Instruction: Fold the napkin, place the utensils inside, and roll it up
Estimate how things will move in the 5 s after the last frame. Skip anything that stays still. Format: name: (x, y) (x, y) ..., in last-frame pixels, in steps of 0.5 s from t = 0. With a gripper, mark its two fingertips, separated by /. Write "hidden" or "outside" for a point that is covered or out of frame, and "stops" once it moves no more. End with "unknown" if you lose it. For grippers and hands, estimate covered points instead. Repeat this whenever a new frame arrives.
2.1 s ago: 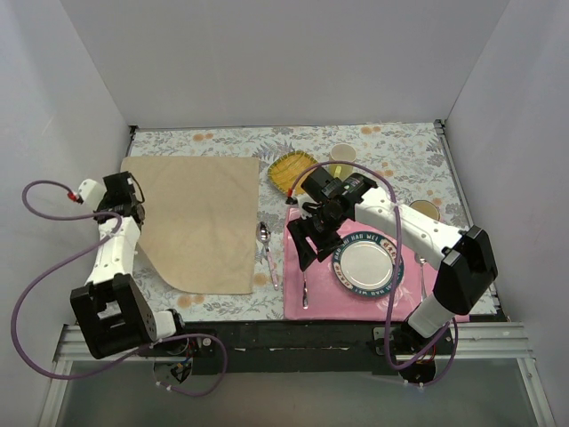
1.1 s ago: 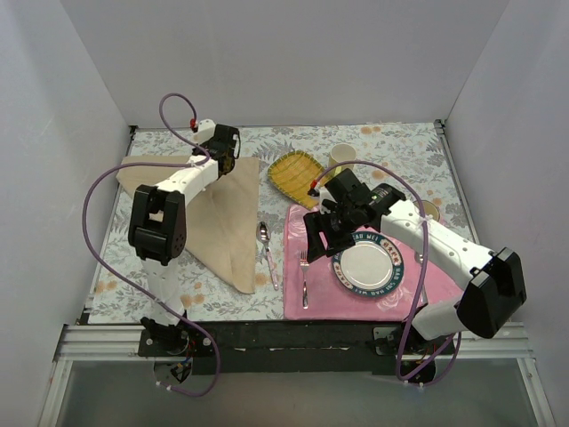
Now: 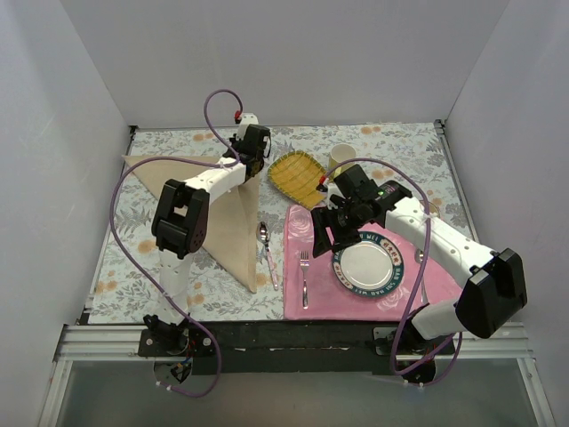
robot's left gripper: (236, 157)/(238, 157) (238, 157)/(240, 157) (242, 157)/(243, 157) (246, 157)/(248, 157) (233, 156)/(252, 155) (180, 170)/(189, 163) (173, 178)/(176, 174) (162, 173)/(164, 171) (157, 171)/(158, 169) (155, 170)/(156, 168) (174, 169)/(184, 160)
robot's right gripper: (314, 254)/(331, 250) (316, 253)/(333, 249) (318, 254)/(335, 250) (318, 255)/(335, 251) (311, 258)/(328, 254) (256, 279)/(270, 273) (246, 283)/(257, 279) (248, 286)/(254, 284) (255, 289)/(255, 289) (257, 292)/(257, 292) (262, 270)/(275, 263)

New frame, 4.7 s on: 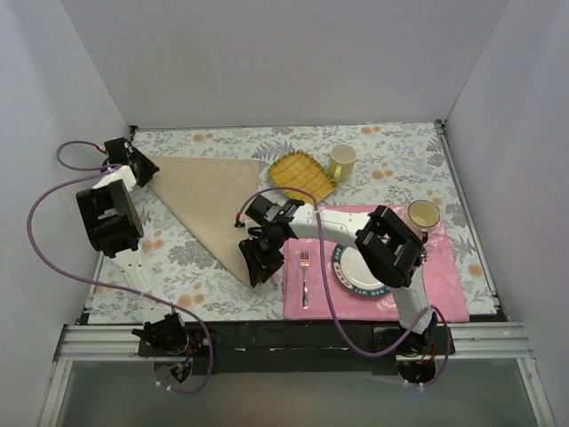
spoon with pink handle: (268, 253) (268, 253) (268, 253) (268, 253) (267, 239) (266, 225) (236, 201) (183, 197) (186, 204) stops
robot's left gripper: (153, 176)/(159, 169) (233, 191)/(245, 184) (268, 266)/(284, 261) (267, 263)/(279, 258) (269, 262)/(277, 258) (269, 254)/(273, 253) (233, 205)/(237, 204) (188, 202)/(191, 201) (189, 211)/(192, 209) (188, 216)/(191, 214) (188, 216)/(191, 214)
robot's right gripper: (252, 286)/(262, 282) (304, 250)/(320, 245) (341, 269)/(358, 266) (347, 272)/(364, 269) (349, 275)/(366, 271) (347, 275)/(364, 272) (343, 275)/(360, 273) (337, 267)/(354, 266) (338, 260)/(355, 259) stops

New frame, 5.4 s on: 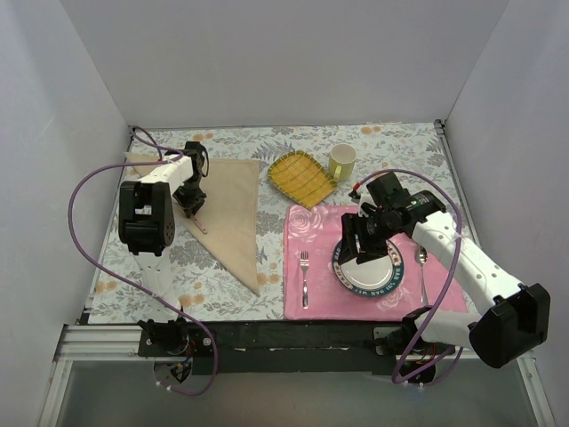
beige cloth napkin: (212, 204) (212, 204) (212, 204) (212, 204) (212, 204) (212, 204) (213, 205) (218, 210) (222, 215) stops
spoon with pink handle: (185, 208) (185, 208) (185, 208) (185, 208) (185, 208) (185, 208) (186, 210) (190, 215) (195, 221) stops
robot's left gripper: (187, 216)/(192, 214) (180, 209)/(197, 198) (181, 211)/(205, 192) (226, 268)/(241, 252) (239, 290)/(250, 279) (235, 289)/(247, 279) (248, 286)/(253, 281) (264, 291)/(266, 291) (261, 303)/(276, 296) (264, 284)/(292, 270) (211, 206)/(229, 183)
robot's right gripper: (339, 262)/(356, 261) (339, 263)/(356, 263) (340, 265)/(356, 263) (334, 268)/(349, 265) (334, 268)/(349, 265) (335, 270)/(350, 266) (335, 270)/(350, 266) (336, 272)/(351, 269) (336, 274)/(351, 270) (336, 272)/(351, 269) (333, 267)/(348, 265)

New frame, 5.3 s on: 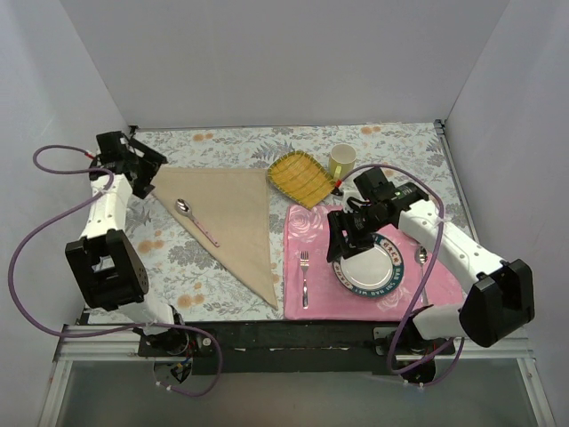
robot's left gripper: (155, 185)/(167, 162) (147, 187)/(155, 175) (132, 180)/(138, 171) (134, 174)/(138, 167) (135, 171)/(136, 169) (139, 168)/(140, 166) (147, 168)/(148, 167) (175, 185)/(176, 183) (193, 200)/(194, 199) (200, 208)/(201, 207) (205, 220)/(206, 219)
robot's right gripper: (328, 259)/(342, 257) (319, 247)/(334, 246) (312, 236)/(327, 235) (310, 233)/(326, 233) (311, 233)/(327, 234) (312, 232)/(328, 232) (317, 237)/(332, 237) (323, 248)/(338, 246) (325, 251)/(340, 250) stops

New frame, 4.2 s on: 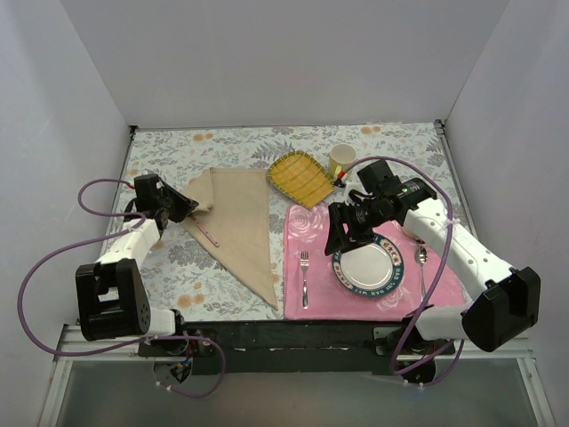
robot's left gripper: (196, 203)/(197, 202) (203, 215)/(204, 214) (206, 223)/(207, 222) (199, 225)/(208, 213) (209, 227)/(214, 219) (213, 242)/(218, 233) (259, 258)/(269, 256) (277, 305)/(283, 307) (269, 309)/(279, 311) (264, 308)/(274, 310) (270, 297)/(279, 299)
robot's right gripper: (325, 252)/(340, 251) (325, 252)/(340, 251) (325, 253)/(339, 252) (324, 253)/(339, 251) (325, 256)/(339, 254) (324, 255)/(338, 253) (330, 256)/(345, 253) (339, 263)/(353, 258) (339, 267)/(354, 262) stops

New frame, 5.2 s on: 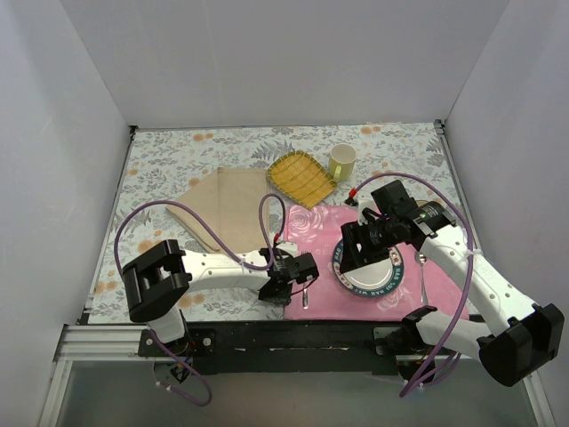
beige cloth napkin: (230, 223) (230, 223) (230, 222) (227, 216) (224, 208) stops
robot's left gripper: (270, 298)/(279, 300) (271, 301)/(279, 302) (268, 296)/(270, 297) (239, 239)/(241, 239) (208, 195)/(211, 194) (185, 191)/(187, 190) (182, 195)/(184, 194) (178, 200)/(180, 199) (177, 205)/(182, 202) (172, 194)/(186, 182) (188, 197)/(194, 191)
robot's right gripper: (340, 270)/(355, 265) (340, 270)/(355, 265) (340, 270)/(355, 265) (339, 270)/(354, 266) (328, 251)/(344, 248) (328, 252)/(344, 250) (329, 254)/(345, 251) (329, 253)/(345, 250) (329, 253)/(345, 250) (313, 243)/(328, 241) (249, 204)/(259, 204)

